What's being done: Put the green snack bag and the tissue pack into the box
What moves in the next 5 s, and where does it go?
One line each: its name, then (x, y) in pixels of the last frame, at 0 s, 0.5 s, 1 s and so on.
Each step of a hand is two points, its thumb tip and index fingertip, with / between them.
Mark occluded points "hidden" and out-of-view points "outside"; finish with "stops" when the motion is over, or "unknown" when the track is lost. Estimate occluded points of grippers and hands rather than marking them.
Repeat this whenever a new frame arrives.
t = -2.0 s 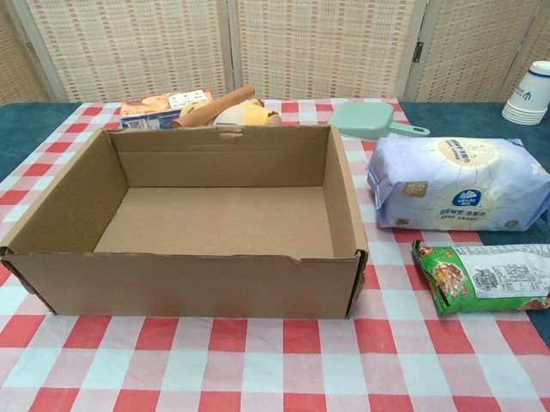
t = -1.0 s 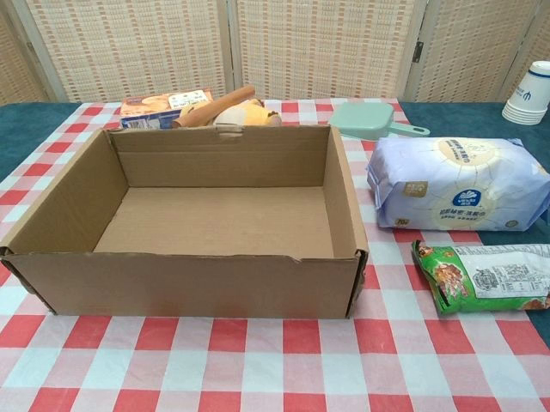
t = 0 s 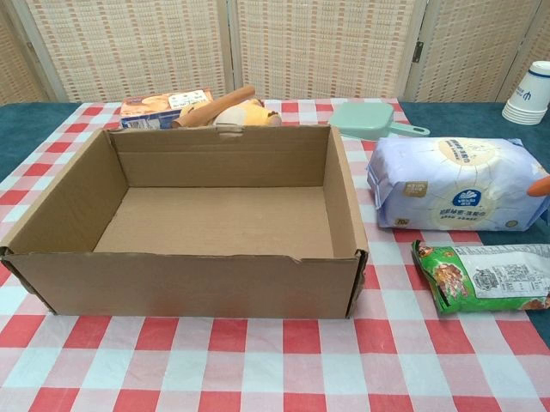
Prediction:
green snack bag: (495, 278) (495, 278) (495, 278) (495, 278) (502, 279) (513, 264) (523, 229) (458, 114) (303, 93) (222, 154) (233, 232)
five-fingered robot hand: (548, 275)/(528, 192) (548, 295)/(500, 213) (545, 306)/(484, 224) (537, 315)/(475, 236) (529, 312)/(486, 246) (524, 295)/(502, 239) (531, 259)/(518, 200) (456, 142)/(439, 73) (305, 120)/(289, 53) (232, 152)/(202, 100) (264, 121)/(201, 26)

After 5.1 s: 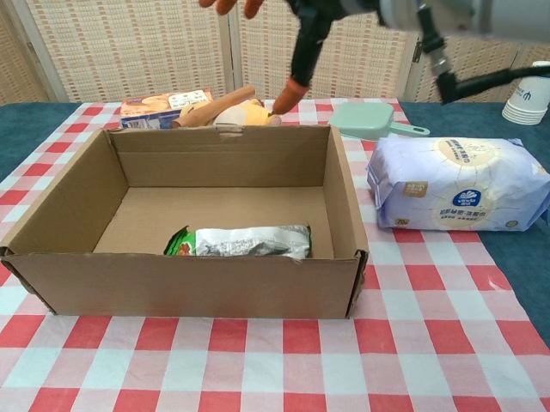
lavender tissue pack: (460, 184) (460, 184) (460, 184) (460, 184) (460, 184) (460, 184) (464, 178) (452, 73) (297, 33) (217, 69) (211, 140)
five-fingered robot hand: (274, 112)/(204, 4) (519, 84)/(455, 0) (548, 143)/(487, 55) (525, 175)/(467, 93) (489, 188)/(428, 114) (482, 204)/(428, 140) (475, 193)/(442, 136) (464, 95)/(436, 27) (321, 51)/(283, 0) (244, 96)/(216, 1) (269, 95)/(213, 12)

